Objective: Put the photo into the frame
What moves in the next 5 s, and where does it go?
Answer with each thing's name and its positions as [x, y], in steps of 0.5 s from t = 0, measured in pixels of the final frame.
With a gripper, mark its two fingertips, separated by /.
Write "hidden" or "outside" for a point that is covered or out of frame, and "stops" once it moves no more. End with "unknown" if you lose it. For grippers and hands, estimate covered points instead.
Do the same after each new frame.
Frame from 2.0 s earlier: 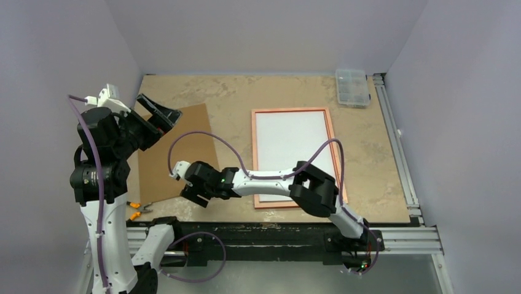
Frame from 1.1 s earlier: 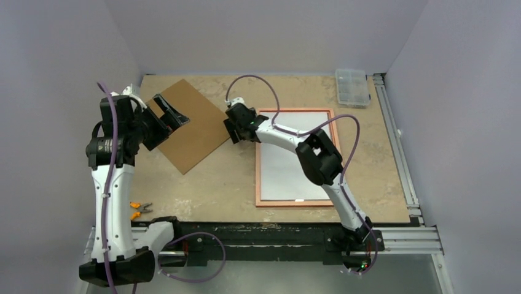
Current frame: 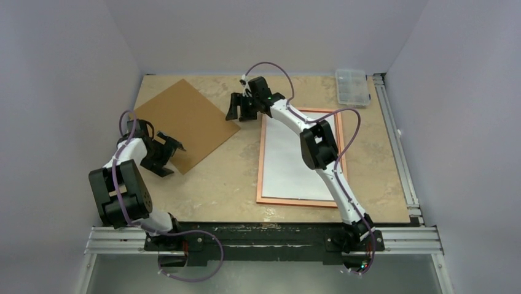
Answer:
brown backing board: [184, 126] [184, 126] [198, 127] [223, 129] [241, 137] [246, 138] [247, 133] [258, 116] [291, 110] [295, 120] [284, 122]
robot's left gripper: [174, 171]/[184, 151] [177, 169]/[187, 150] [179, 169]/[192, 151] [202, 169]/[218, 155] [218, 181]/[236, 170] [206, 172]/[223, 159] [213, 169]/[228, 156] [213, 157]/[228, 145] [221, 152]/[238, 143] [230, 152]/[247, 142] [233, 142]/[249, 131]
robot's right gripper: [226, 119]/[238, 119] [223, 122]/[233, 123] [229, 124]/[238, 127] [245, 132]/[254, 134] [275, 166]/[288, 166] [277, 155]/[286, 160] [273, 149]/[273, 149] [277, 123]/[277, 123] [310, 110]/[310, 110] [314, 117]/[314, 117] [285, 124]/[295, 122]

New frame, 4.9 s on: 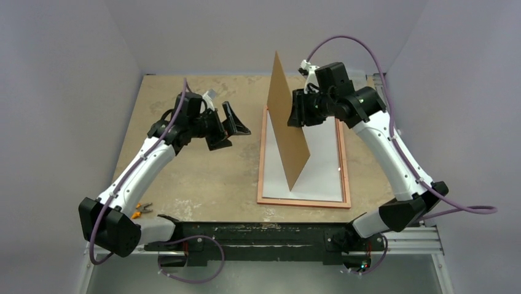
brown backing board: [287, 120] [270, 130] [268, 138] [275, 141] [252, 137] [247, 132] [244, 125] [242, 131] [241, 142] [245, 144] [251, 137]
wooden picture frame: [303, 156] [303, 156] [303, 156] [303, 156] [303, 156] [302, 156] [301, 156] [287, 156] [271, 157] stops
robot's left gripper: [233, 143]/[250, 132] [238, 132]/[251, 120] [242, 137]/[256, 125] [246, 145]/[246, 145] [229, 138]/[229, 138] [223, 130]/[223, 130] [213, 125]/[213, 125] [209, 130]/[209, 130] [211, 141]/[211, 141] [215, 142]/[215, 142] [216, 135]/[216, 135]
robot's right gripper: [290, 122]/[297, 121] [270, 131]/[281, 129] [261, 134]/[271, 132] [281, 131]/[291, 133] [318, 141]/[335, 149] [339, 146]/[356, 156] [339, 147]/[349, 154] [320, 146]/[322, 147] [309, 149]/[310, 150] [300, 145]/[312, 150] [294, 137]/[299, 143]

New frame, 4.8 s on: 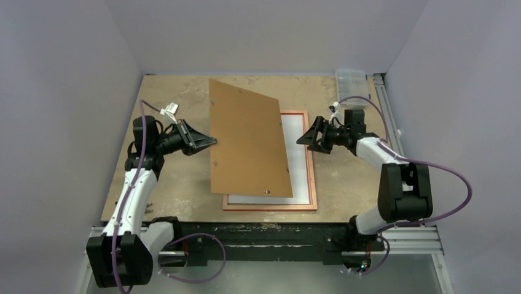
brown backing board: [248, 141] [254, 133] [260, 129] [264, 135] [278, 142] [278, 148] [275, 152] [272, 151] [270, 151] [270, 154] [270, 155]
robot's left gripper: [216, 140]/[216, 140] [217, 134]/[217, 134] [218, 136]/[218, 136] [213, 146]/[220, 137] [209, 163]/[222, 153] [221, 176]/[225, 173] [226, 175]/[226, 175] stops
robot's right gripper: [298, 141]/[306, 147] [289, 133]/[290, 138] [291, 126]/[291, 127] [290, 126]/[290, 126] [299, 131]/[299, 131] [299, 138]/[299, 138] [297, 142]/[297, 142] [295, 142]/[295, 142] [289, 140]/[289, 140] [285, 152]/[291, 156] [283, 155]/[295, 159]

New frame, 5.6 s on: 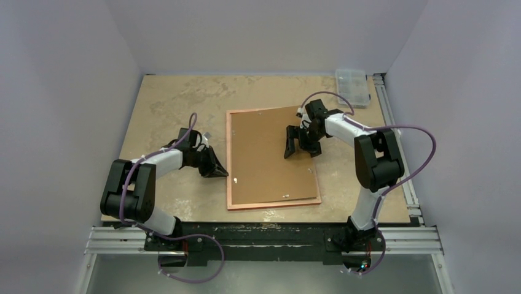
robot's left gripper: [227, 175]/[227, 175] [228, 175]/[228, 175] [228, 175]/[228, 175] [228, 175]/[228, 175] [228, 175]/[228, 175] [228, 175]/[228, 175] [228, 175]/[228, 175] [228, 175]/[228, 175] [228, 174]/[228, 174] [224, 176]/[231, 171] [235, 174]/[244, 168]
robot's right gripper: [287, 156]/[303, 158] [287, 156]/[306, 156] [287, 154]/[306, 152] [288, 154]/[308, 152] [293, 154]/[314, 151] [295, 158]/[316, 154] [293, 159]/[310, 156] [293, 158]/[309, 157] [281, 160]/[297, 161] [310, 147]/[326, 153] [304, 160]/[319, 166]

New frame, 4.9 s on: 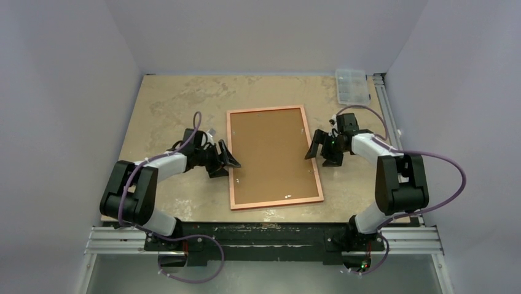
brown backing board: [273, 157] [280, 163] [283, 166] [282, 166] [282, 166] [281, 166] [280, 166] [278, 166] [273, 165] [265, 163] [265, 163]
wooden picture frame: [273, 157] [280, 163] [283, 166] [282, 166] [282, 166] [281, 166] [280, 166] [278, 166] [273, 165] [265, 163] [265, 163]
robot's left gripper: [230, 173]/[240, 166] [241, 178]/[251, 173] [239, 186]/[250, 185] [240, 192]/[245, 192] [240, 191]/[244, 191] [238, 191]/[249, 190] [236, 190]/[242, 190] [237, 191]/[237, 190] [226, 182]/[243, 179] [216, 189]/[235, 184] [212, 191]/[231, 188]
robot's right gripper: [306, 158]/[321, 164] [309, 172]/[325, 177] [309, 176]/[325, 181] [308, 177]/[324, 182] [308, 177]/[325, 181] [307, 177]/[323, 182] [306, 178]/[322, 182] [305, 178]/[322, 182] [299, 180]/[316, 183] [291, 181]/[307, 182] [297, 184]/[310, 181]

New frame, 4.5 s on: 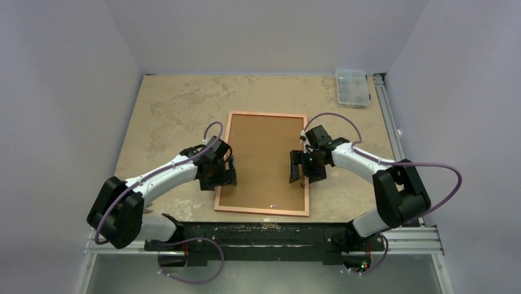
brown backing board: [265, 163] [265, 163] [265, 163] [265, 163] [270, 166] [275, 169] stops
wooden picture frame: [265, 163] [265, 163] [265, 163] [265, 163] [270, 166] [275, 169] stops
robot's left gripper: [216, 189]/[235, 185] [212, 191]/[231, 188] [213, 191]/[232, 187] [211, 179]/[228, 172] [224, 174]/[240, 168] [228, 185]/[246, 180] [223, 165]/[240, 159] stops
robot's right gripper: [291, 181]/[307, 182] [297, 184]/[310, 181] [305, 182]/[306, 182] [294, 172]/[312, 173] [290, 169]/[308, 171] [301, 171]/[320, 172] [299, 157]/[318, 159] [308, 143]/[324, 146] [313, 145]/[316, 146] [315, 146]/[316, 146] [306, 148]/[319, 150]

